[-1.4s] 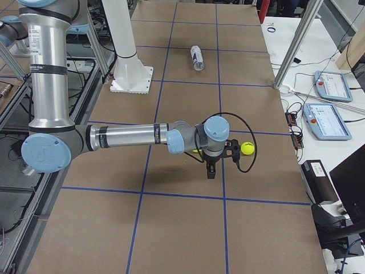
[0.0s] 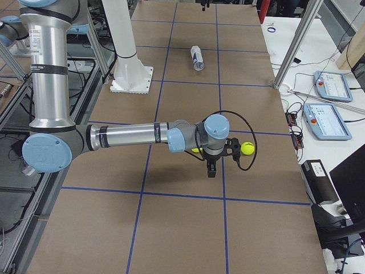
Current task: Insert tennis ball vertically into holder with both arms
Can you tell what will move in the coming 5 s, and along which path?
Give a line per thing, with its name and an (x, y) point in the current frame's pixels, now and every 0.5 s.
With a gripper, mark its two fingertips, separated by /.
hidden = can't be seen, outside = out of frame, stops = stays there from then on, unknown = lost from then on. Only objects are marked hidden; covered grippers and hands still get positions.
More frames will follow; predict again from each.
robot's left gripper: (207, 9)/(203, 13) (212, 21)/(205, 23) (215, 33)/(206, 36) (211, 43)/(201, 47) (207, 49)/(197, 53) (205, 52)/(194, 55) (202, 56)/(191, 58) (204, 59)/(192, 60) (204, 61)/(192, 62) stops

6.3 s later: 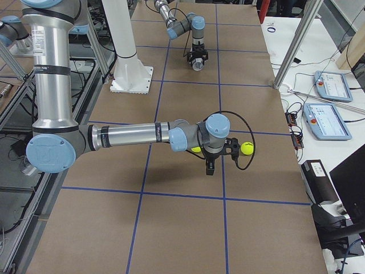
clear tennis ball can: (197, 59) (198, 56) (199, 53) (200, 51) (201, 52) (202, 53) (202, 56) (200, 62) (198, 64) (196, 66) (195, 68)
robot's left gripper: (202, 65)/(191, 66) (202, 66)/(192, 66) (204, 61)/(194, 62) (207, 54)/(196, 56) (208, 48)/(198, 49) (212, 45)/(202, 46) (211, 46)/(200, 47) (208, 51)/(198, 52) (208, 54)/(198, 55) (204, 55)/(194, 56) (201, 56)/(190, 58)

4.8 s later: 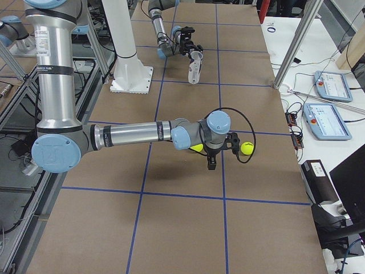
robot's left gripper: (201, 56)/(191, 58) (199, 57)/(189, 59) (198, 59)/(188, 60) (200, 58)/(190, 59) (202, 57)/(191, 59) (202, 57)/(190, 59) (201, 57)/(190, 59) (200, 57)/(189, 59) (198, 58)/(187, 59) (196, 58)/(184, 60) (195, 59)/(183, 61)
robot's right gripper: (209, 149)/(210, 166) (209, 148)/(210, 166) (209, 147)/(210, 165) (209, 147)/(210, 164) (209, 147)/(211, 164) (209, 146)/(211, 164) (209, 146)/(211, 163) (209, 145)/(211, 162) (209, 144)/(211, 160) stops

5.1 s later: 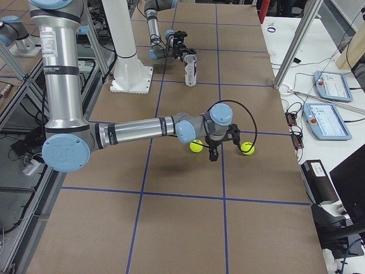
yellow tennis ball: (196, 146) (196, 146) (196, 146) (196, 146) (196, 146) (198, 139) (202, 125) (202, 99) (200, 81) (198, 70) (195, 58)
robot's right gripper: (209, 141)/(211, 158) (208, 136)/(211, 152) (202, 133)/(204, 148) (196, 136)/(198, 150) (195, 137)/(197, 151) (195, 138)/(197, 148) (200, 124)/(200, 133) (203, 93)/(201, 102) (200, 65)/(198, 74) (196, 48)/(193, 57) (194, 46)/(191, 55)

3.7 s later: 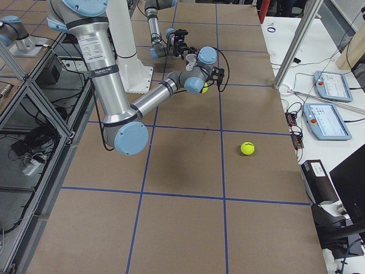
yellow tennis ball: (202, 87) (199, 76) (197, 65) (194, 54) (193, 53) (193, 56) (192, 71) (192, 80) stops
robot's right gripper: (202, 81)/(200, 90) (199, 56)/(196, 65) (195, 46)/(192, 55) (194, 47)/(191, 55) (193, 48)/(190, 56) (193, 48)/(190, 56) (193, 45)/(189, 58) (201, 56)/(196, 69) (220, 97)/(219, 110) (243, 131)/(244, 143) (249, 138)/(251, 151)

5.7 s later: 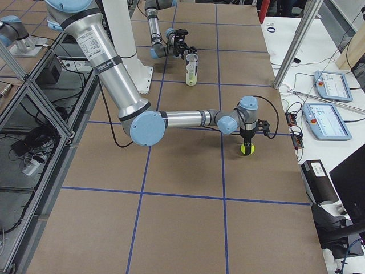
yellow tennis ball: (247, 148) (244, 129) (240, 109) (222, 88) (203, 67) (193, 55) (192, 55) (192, 54) (191, 57) (191, 65) (190, 73)
robot's right gripper: (246, 143)/(247, 154) (249, 141)/(251, 150) (238, 106)/(238, 114) (206, 70)/(203, 78) (194, 55)/(191, 63) (192, 50)/(189, 58) (191, 50)/(188, 58) (191, 50)/(188, 58) (191, 50)/(188, 59) (192, 49)/(188, 60) (196, 49)/(192, 61)

